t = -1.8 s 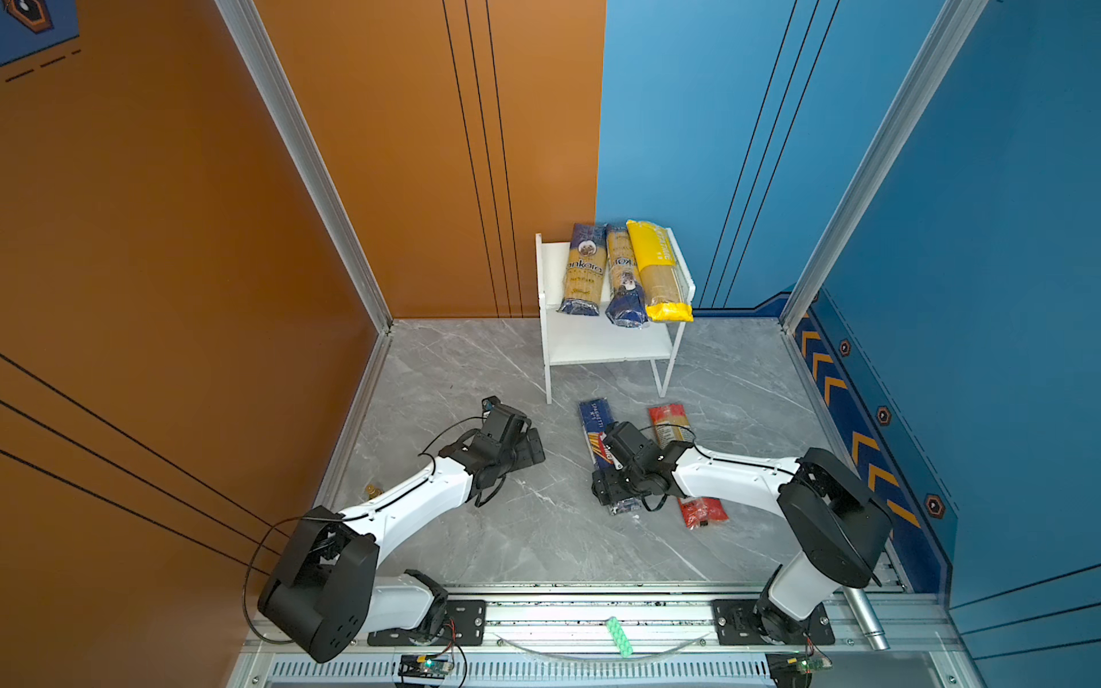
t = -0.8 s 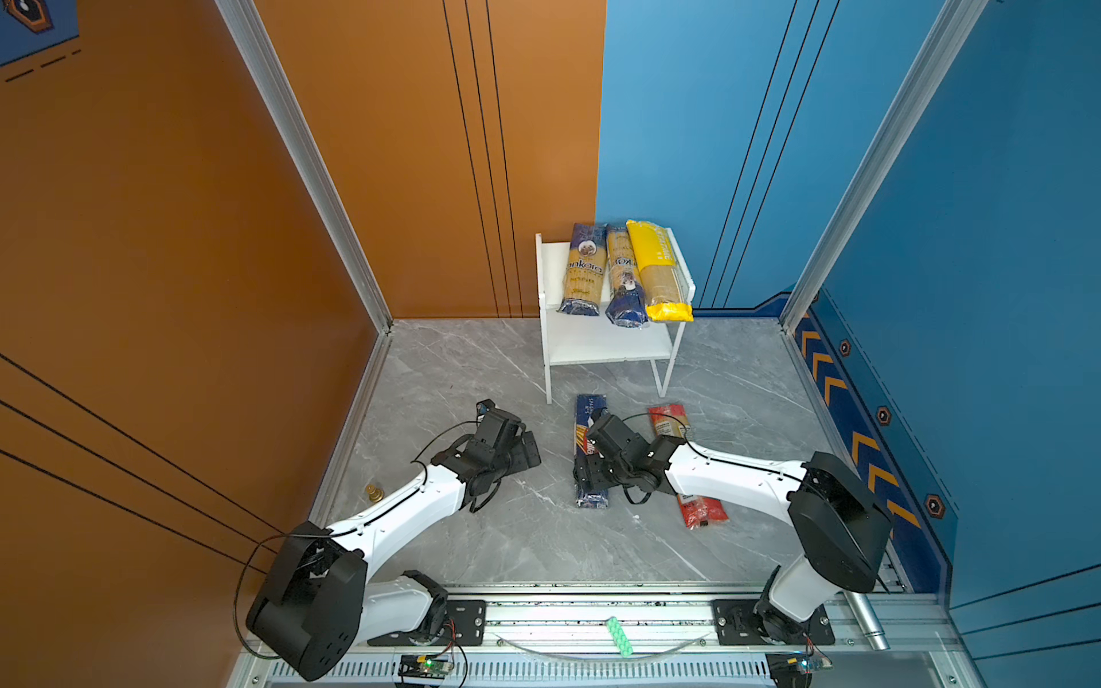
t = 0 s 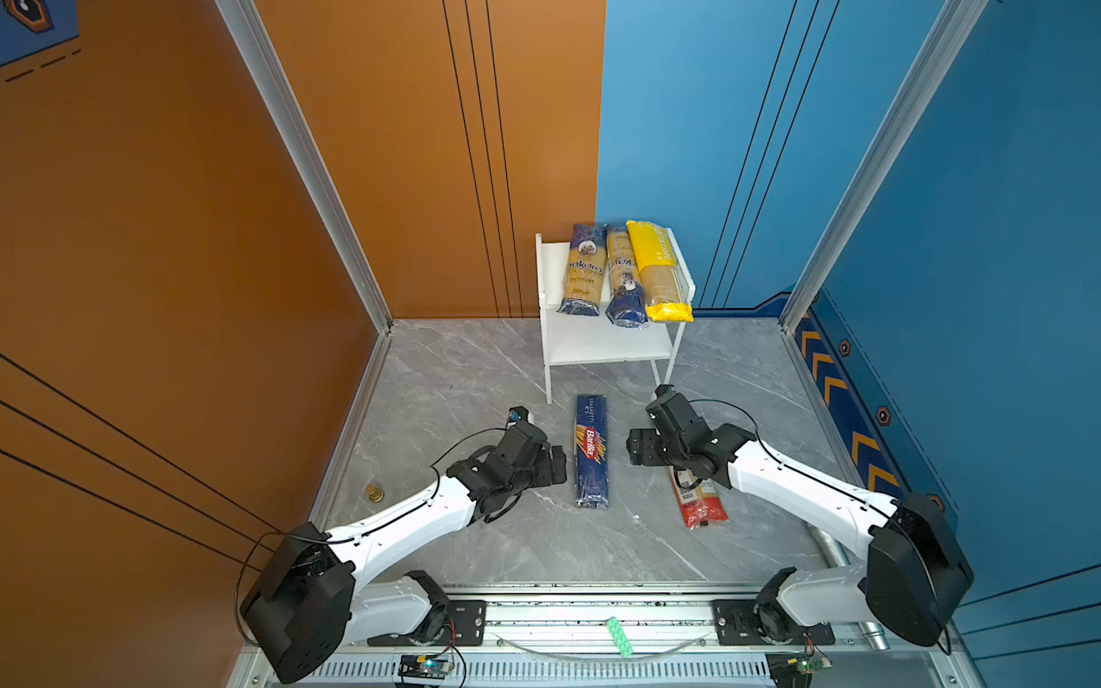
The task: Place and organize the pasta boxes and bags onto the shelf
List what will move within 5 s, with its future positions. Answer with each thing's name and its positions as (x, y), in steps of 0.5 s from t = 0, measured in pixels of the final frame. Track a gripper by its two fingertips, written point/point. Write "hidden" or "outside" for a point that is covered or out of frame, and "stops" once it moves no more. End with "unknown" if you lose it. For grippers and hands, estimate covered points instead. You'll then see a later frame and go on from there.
blue spaghetti pack: (592, 451) (592, 451) (592, 451) (592, 451) (592, 451) (592, 451) (590, 450) (583, 444) (576, 439) (580, 427) (589, 413)
robot's left gripper: (524, 464)/(565, 459) (563, 466)/(605, 465) (581, 475)/(624, 477) (574, 485)/(617, 488) (570, 488)/(614, 490) (573, 489)/(606, 491) (583, 487)/(598, 488) (581, 487)/(597, 487) (564, 484)/(580, 486) (564, 472)/(580, 475) (575, 464)/(592, 469)
robot's right gripper: (630, 445)/(668, 444) (654, 447)/(693, 449) (666, 455)/(705, 460) (670, 464)/(708, 469) stops

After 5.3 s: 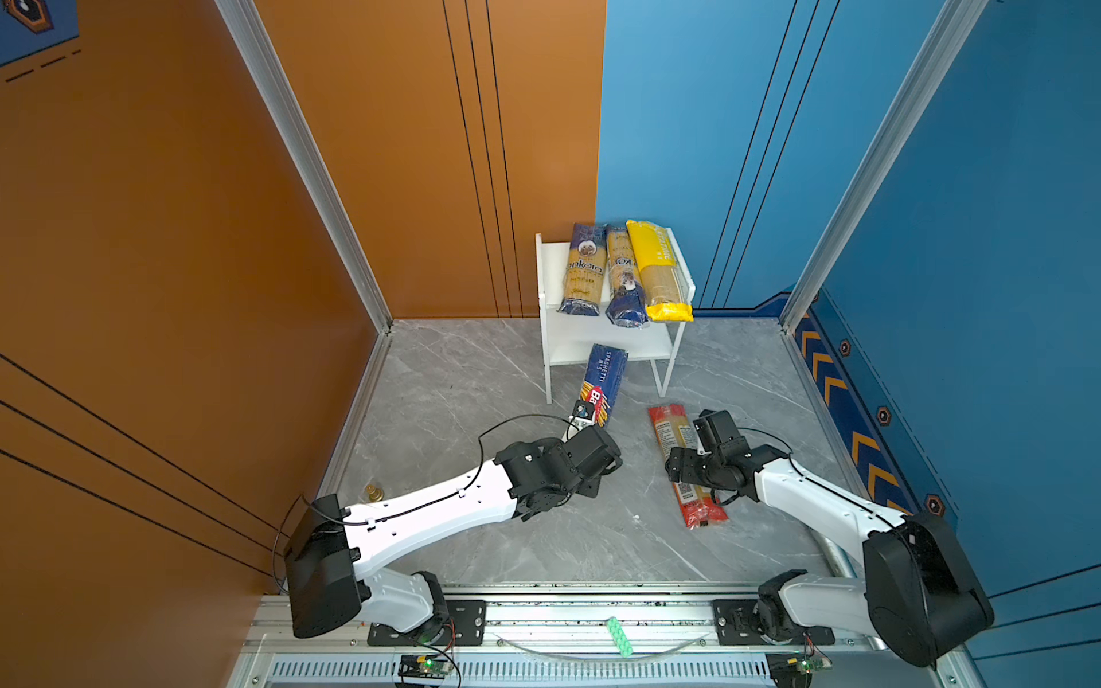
blue spaghetti pack: (592, 406) (581, 372) (581, 347) (576, 334) (576, 329) (573, 324) (573, 320) stops
robot's left gripper: (574, 457)/(591, 462) (568, 426)/(586, 429) (571, 406)/(588, 407) (568, 396)/(585, 396) (568, 387)/(585, 386) (567, 379)/(583, 378) (563, 373)/(579, 373) (565, 366)/(580, 365) stops

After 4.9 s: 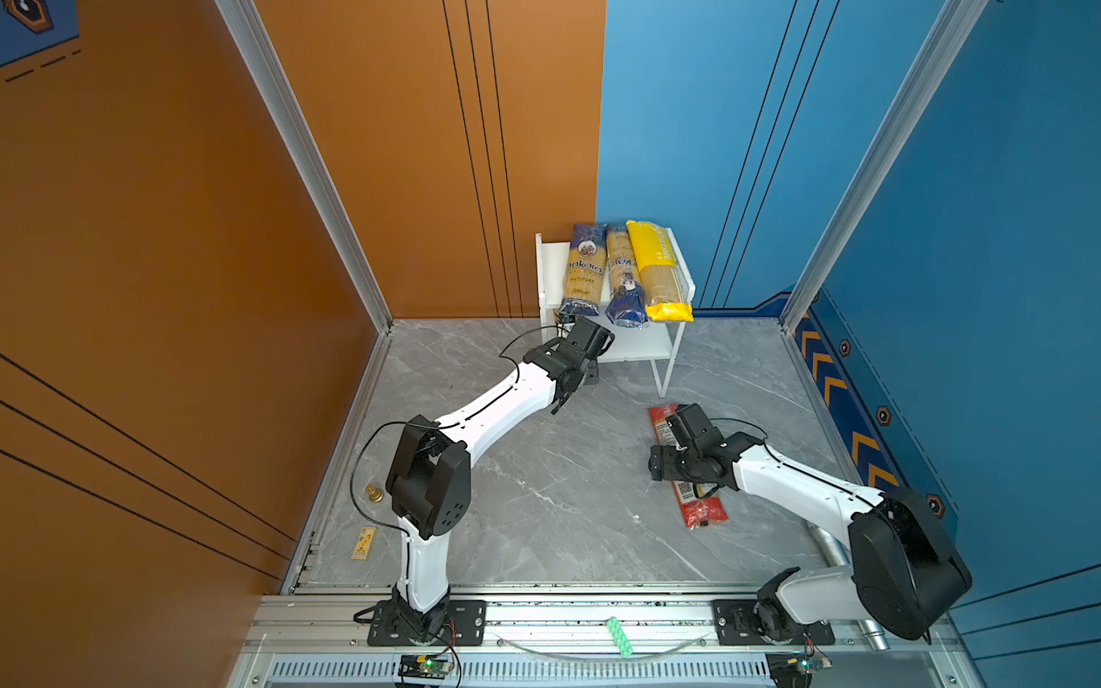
robot's left gripper: (565, 364)/(581, 363) (566, 364)/(581, 363) (566, 364)/(581, 363) (564, 360)/(585, 358) (563, 360)/(585, 358) (562, 360)/(586, 358) (560, 360)/(590, 357) (553, 363)/(595, 360) (552, 365)/(595, 362) (547, 377)/(591, 375) (533, 407)/(577, 406)

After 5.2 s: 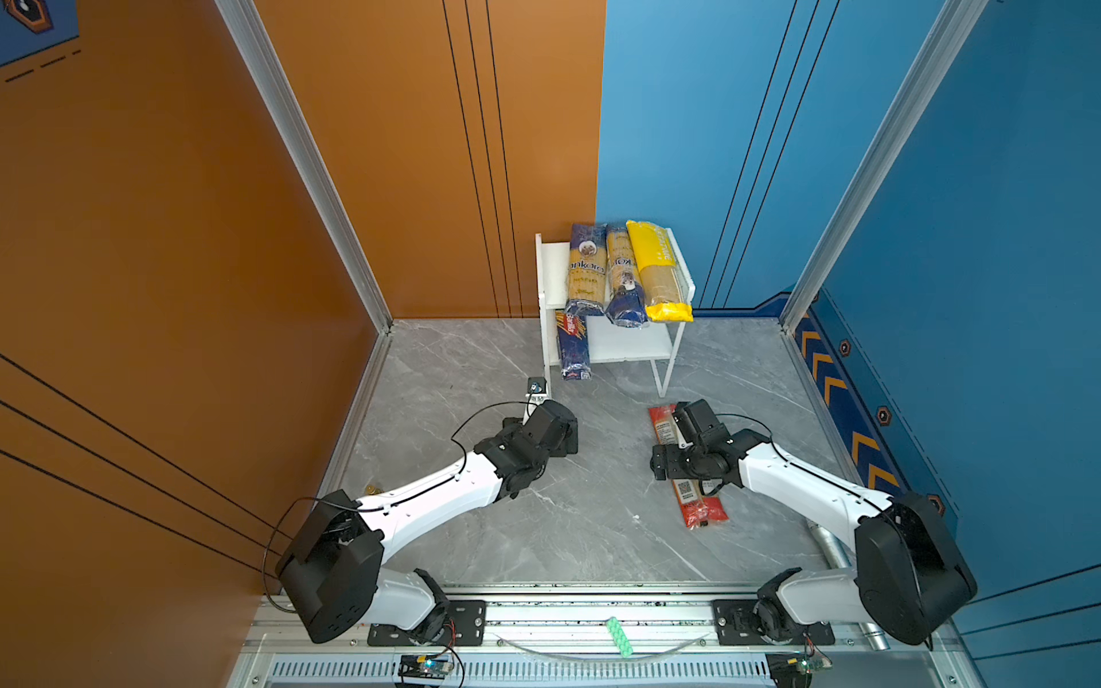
red spaghetti bag: (686, 464) (686, 464) (686, 464) (686, 464) (686, 464) (676, 459) (666, 454) stops
robot's left gripper: (525, 423)/(569, 423) (522, 434)/(566, 435) (524, 432)/(567, 435) (524, 433)/(567, 435) (522, 435)/(565, 437) (519, 437)/(562, 438) stops
robot's right gripper: (654, 465)/(693, 464) (660, 474)/(699, 473) (666, 465)/(709, 468) (674, 472)/(716, 479) (674, 485)/(717, 491) (666, 482)/(707, 485) (650, 475)/(682, 474) (649, 475)/(678, 474) stops

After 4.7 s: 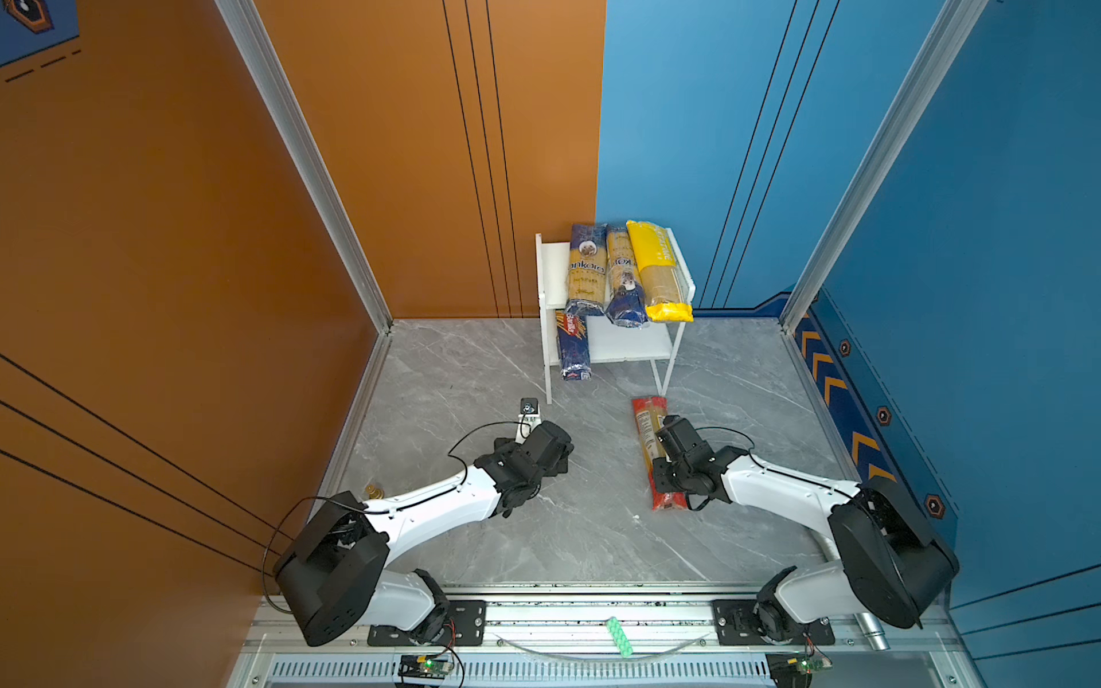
red spaghetti bag: (659, 452) (661, 456) (664, 458) (670, 449) (673, 443) (670, 428) (671, 408) (665, 394) (657, 382) (649, 370) (642, 364)
robot's right gripper: (656, 476)/(670, 475) (659, 478)/(671, 477) (664, 479)/(674, 478) (671, 474)/(681, 473) (676, 470)/(687, 469) (670, 451)/(681, 449) (669, 431)/(680, 429) (667, 415)/(678, 415) (657, 406)/(668, 406) (646, 392)/(657, 393) (639, 383)/(650, 383)

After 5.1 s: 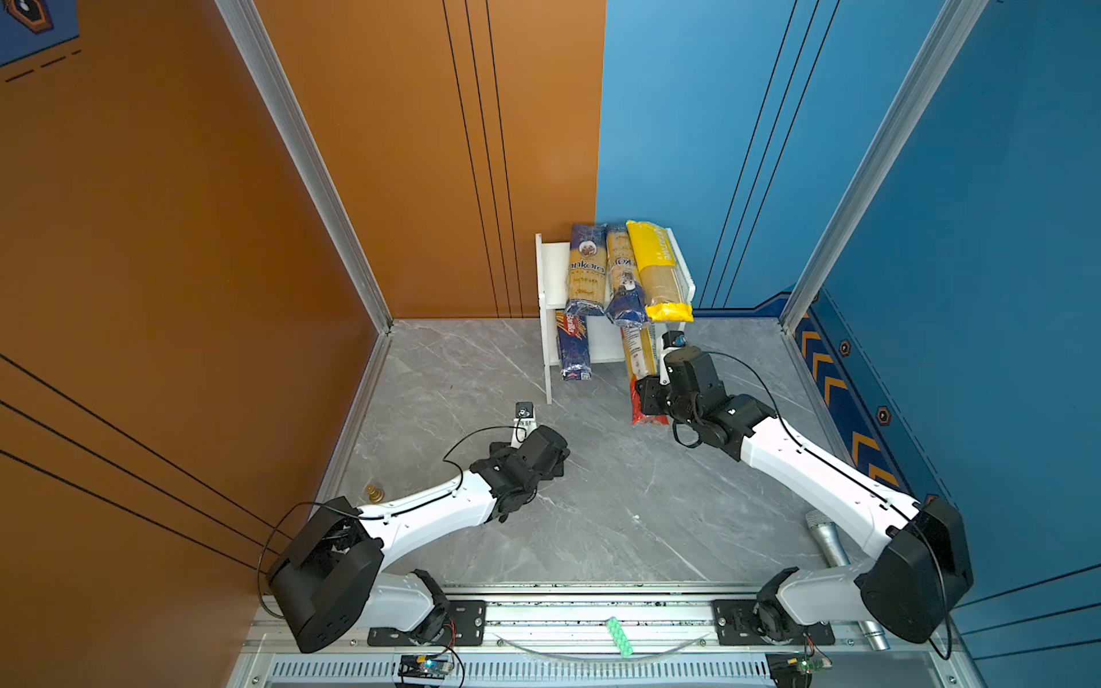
red spaghetti bag: (642, 363) (635, 363) (635, 361) (633, 361) (631, 358) (633, 351) (634, 347) (635, 345) (633, 342) stops
robot's right gripper: (639, 384)/(649, 384) (633, 385)/(643, 385) (633, 382)/(643, 382) (631, 384)/(642, 384) (628, 379)/(639, 379) (629, 371)/(639, 371) (630, 366)/(641, 367) (632, 364)/(642, 365) stops

